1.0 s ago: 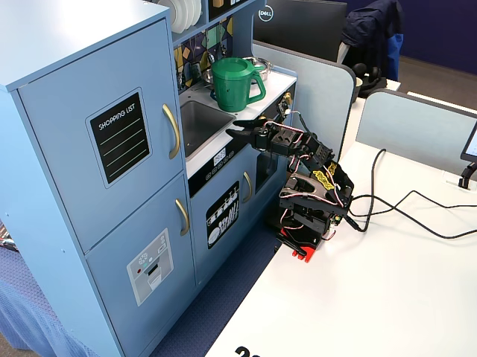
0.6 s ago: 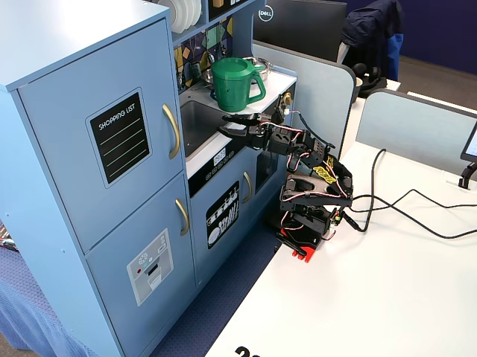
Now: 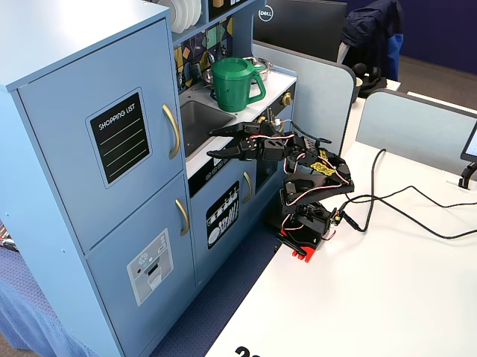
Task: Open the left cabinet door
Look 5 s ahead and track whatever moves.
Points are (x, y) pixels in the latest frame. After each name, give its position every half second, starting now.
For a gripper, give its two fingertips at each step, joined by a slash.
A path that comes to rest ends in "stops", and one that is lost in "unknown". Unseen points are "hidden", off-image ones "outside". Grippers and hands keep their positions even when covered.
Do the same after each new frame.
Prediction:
blue cabinet door with shopping list: (111, 132) (111, 132) (111, 132) (113, 133) (118, 135) (123, 138) (126, 141) stops
black robot gripper: (209, 133)/(207, 153) (192, 129)/(191, 150) (180, 133)/(179, 152) (171, 141)/(171, 161) (172, 144)/(174, 165) (183, 150)/(187, 171) (188, 156)/(192, 177) (190, 163)/(195, 184) (205, 152)/(210, 172) (219, 133)/(220, 150) (214, 130)/(212, 144)

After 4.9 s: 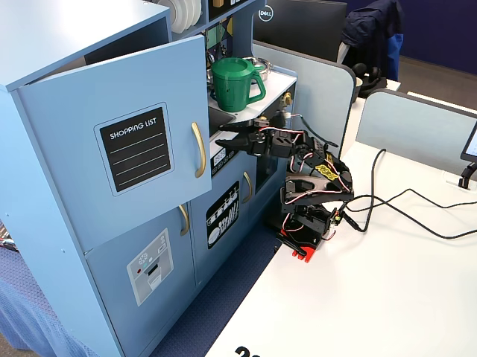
blue cabinet door with shopping list: (128, 141) (128, 141) (133, 145) (139, 152) (142, 158) stops
black robot gripper: (218, 128)/(215, 141) (197, 137)/(196, 153) (201, 148)/(203, 166) (209, 161)/(213, 180) (210, 179)/(216, 199) (198, 141)/(199, 158) (205, 133)/(204, 150) (226, 160)/(225, 168) (242, 180)/(240, 183) (247, 190)/(246, 193) (253, 200)/(252, 203)

